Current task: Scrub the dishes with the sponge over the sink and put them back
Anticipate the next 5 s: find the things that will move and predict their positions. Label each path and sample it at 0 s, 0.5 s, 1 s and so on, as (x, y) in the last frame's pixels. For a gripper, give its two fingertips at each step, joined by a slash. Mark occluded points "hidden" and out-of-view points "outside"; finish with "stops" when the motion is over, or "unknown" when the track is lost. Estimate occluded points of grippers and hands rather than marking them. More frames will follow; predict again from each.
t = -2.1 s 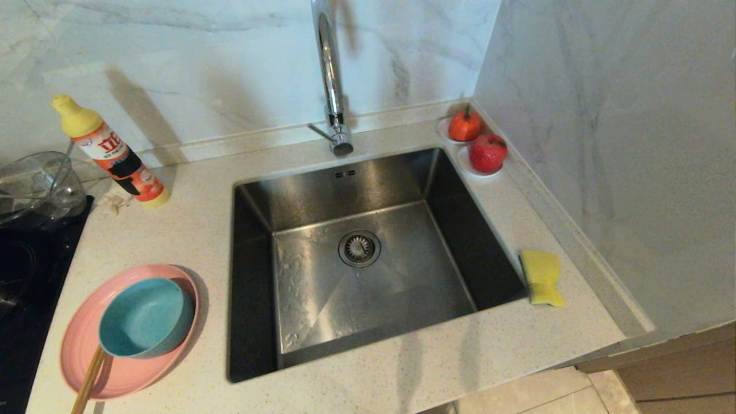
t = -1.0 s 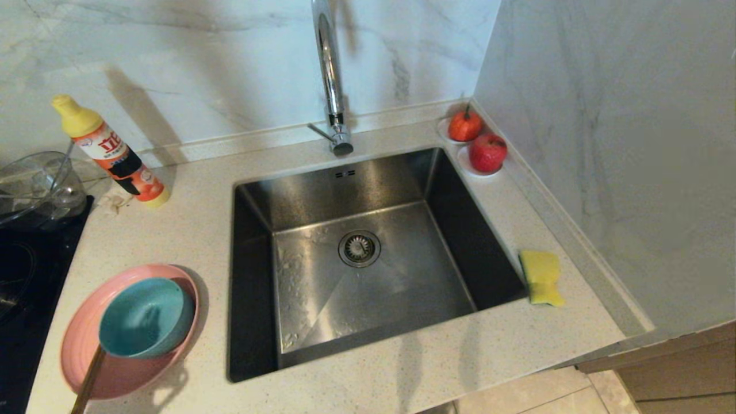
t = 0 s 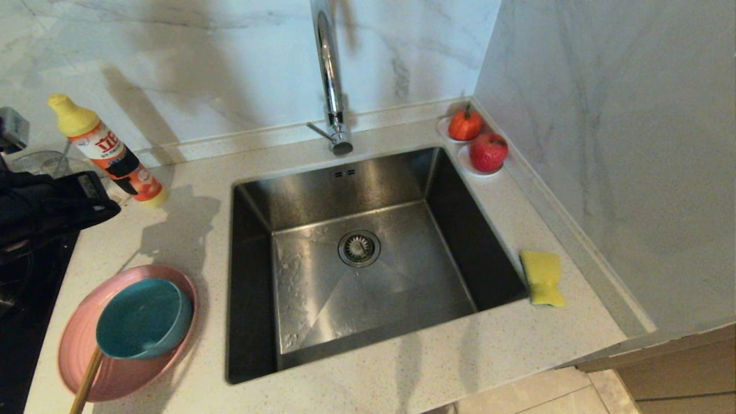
robot's left gripper: (97, 195)/(98, 195) (105, 215)/(142, 203) (96, 208)/(146, 187) (108, 192)/(159, 170) (117, 175)/(167, 154) (124, 174)/(172, 152) (116, 165)/(165, 144) (119, 173)/(167, 152) (122, 175)/(170, 155) (122, 174)/(170, 153) (128, 163)/(155, 150)

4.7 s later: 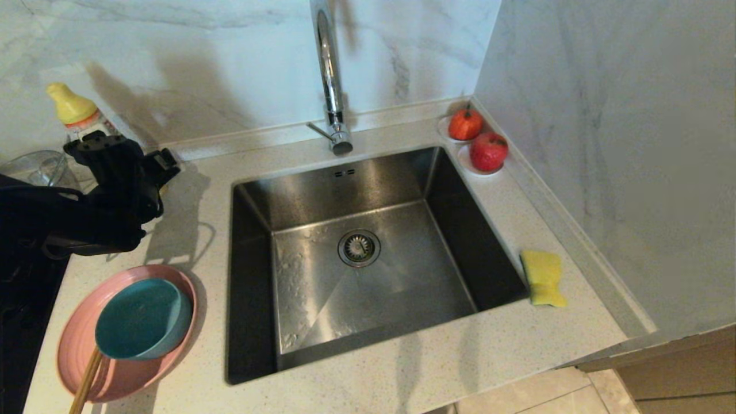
yellow and orange dish soap bottle: (109, 143) (116, 140) (103, 127) (63, 98) (23, 69) hidden hidden (49, 2) (178, 2) (307, 5) (418, 49)
robot's left gripper: (122, 170)/(166, 150) (132, 164)/(155, 154) (129, 161)/(153, 151) (83, 118)/(112, 105) outside/(23, 33) outside outside outside outside outside (423, 53)/(478, 62)

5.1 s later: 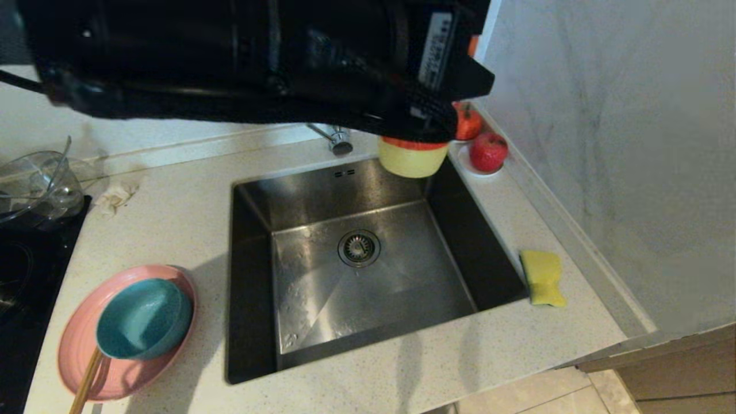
yellow and orange dish soap bottle: (432, 55) (506, 101) (561, 156) (569, 218) (562, 262) (550, 286) (538, 310) (523, 311) (512, 311) (508, 311) (503, 304)
robot's left gripper: (433, 66)/(487, 78) (465, 136)/(508, 163) (486, 193)/(520, 228) (488, 222)/(514, 258) (481, 246)/(500, 283) (466, 268)/(479, 303) (460, 282)/(468, 315) (455, 284)/(461, 314) (446, 282)/(450, 311) (446, 284)/(447, 312) (442, 277)/(442, 305)

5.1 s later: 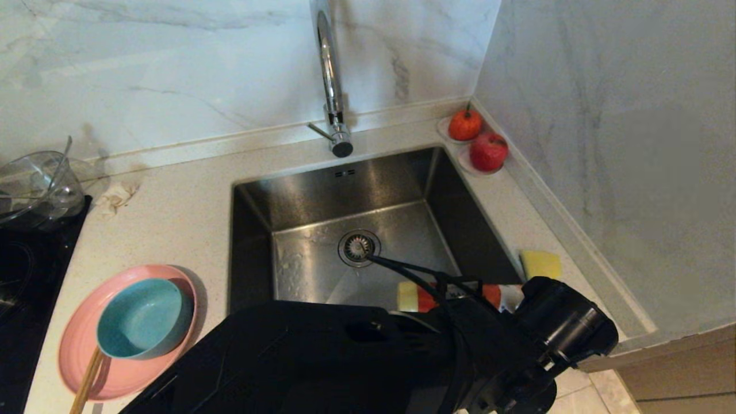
yellow and orange dish soap bottle: (503, 302) (491, 301) (488, 294) (487, 286) (486, 279) (485, 275) (483, 272) (482, 268) (480, 261) (478, 254) (477, 248)
robot's left gripper: (441, 275)/(441, 304) (436, 273)/(434, 300) (440, 265)/(441, 290) (441, 263)/(444, 287) (443, 260)/(446, 284) (442, 258)/(443, 282) (447, 245)/(447, 268) (447, 243)/(445, 267) (451, 232)/(447, 257) (449, 220)/(443, 243) (449, 221)/(442, 244)

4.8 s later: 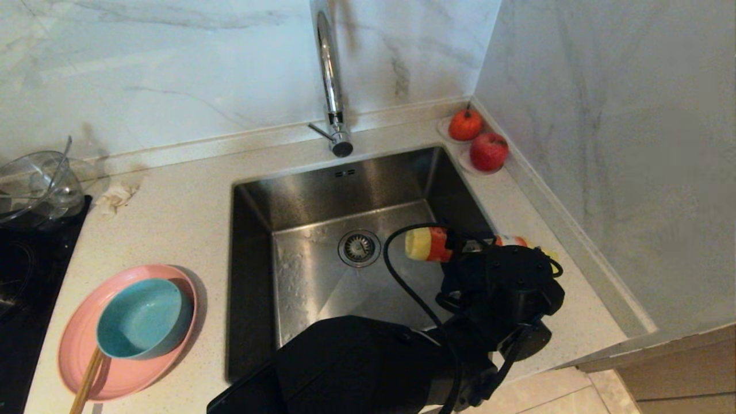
yellow and orange dish soap bottle: (477, 250) (476, 246) (475, 241) (478, 234) (480, 227) (484, 225) (490, 228) (492, 236) (485, 248) (479, 260) (478, 258)
robot's left gripper: (449, 220)/(442, 243) (450, 222)/(442, 245) (448, 213)/(442, 236) (445, 189)/(440, 215) (445, 180)/(442, 207) (449, 201)/(445, 225) (458, 202)/(454, 227) (458, 204)/(454, 229) (456, 222)/(450, 246) (450, 237)/(443, 261) (448, 234)/(444, 257)

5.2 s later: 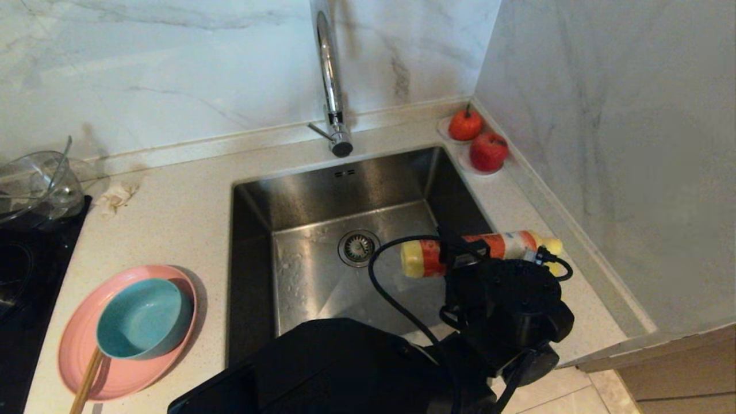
yellow and orange dish soap bottle: (480, 252) (479, 214) (506, 138) hidden hidden hidden hidden hidden hidden hidden hidden
robot's left gripper: (444, 228)/(443, 252) (432, 195)/(438, 221) (429, 133)/(447, 166) (402, 23)/(443, 66) outside outside outside outside stops

